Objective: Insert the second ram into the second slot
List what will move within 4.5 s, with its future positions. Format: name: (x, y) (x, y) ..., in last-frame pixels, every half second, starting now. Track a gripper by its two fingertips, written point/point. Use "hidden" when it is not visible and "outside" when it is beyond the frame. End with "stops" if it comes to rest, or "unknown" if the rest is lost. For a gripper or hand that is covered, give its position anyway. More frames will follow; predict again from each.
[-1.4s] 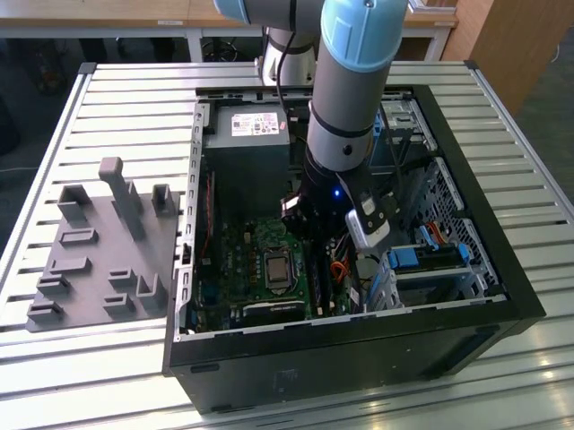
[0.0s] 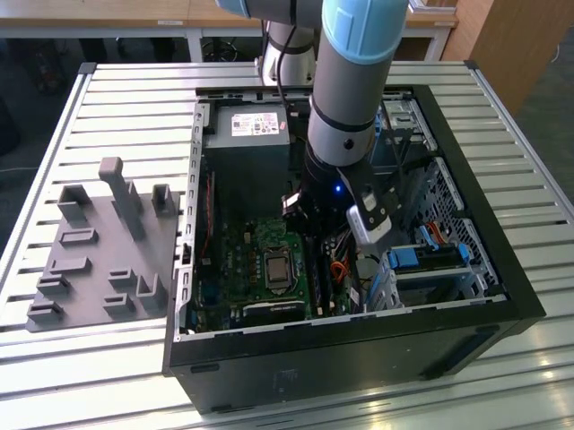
black robot gripper: (310, 262)/(318, 261) (310, 263)/(318, 262) (310, 264)/(319, 263) (309, 263)/(320, 262) (308, 262)/(322, 261) (308, 260)/(323, 259) (308, 257)/(323, 256) (308, 255)/(323, 254) (308, 252)/(324, 251) (309, 249)/(324, 248)

